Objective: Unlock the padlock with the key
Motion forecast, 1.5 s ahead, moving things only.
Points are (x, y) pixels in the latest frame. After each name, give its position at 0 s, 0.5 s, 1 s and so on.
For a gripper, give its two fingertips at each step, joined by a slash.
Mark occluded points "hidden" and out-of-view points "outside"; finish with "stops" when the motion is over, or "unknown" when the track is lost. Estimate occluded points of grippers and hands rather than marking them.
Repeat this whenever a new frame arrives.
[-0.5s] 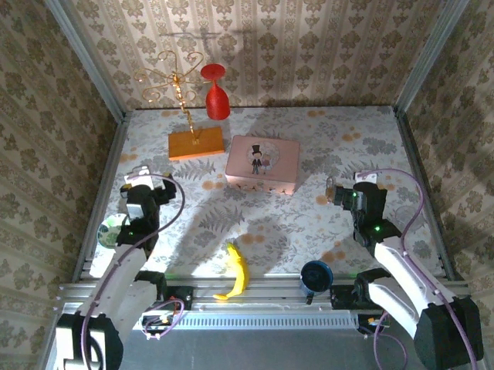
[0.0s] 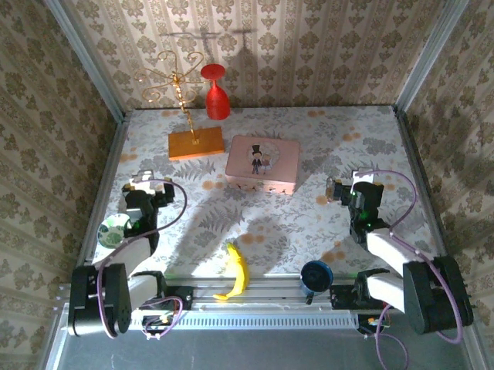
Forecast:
robot's left gripper: (136, 182)/(164, 179) (148, 176)/(174, 176) (153, 174)/(179, 176) (153, 175)/(179, 176)
robot's right gripper: (341, 181)/(370, 183) (336, 174)/(364, 176) (333, 169)/(359, 170) (329, 170)/(355, 170)

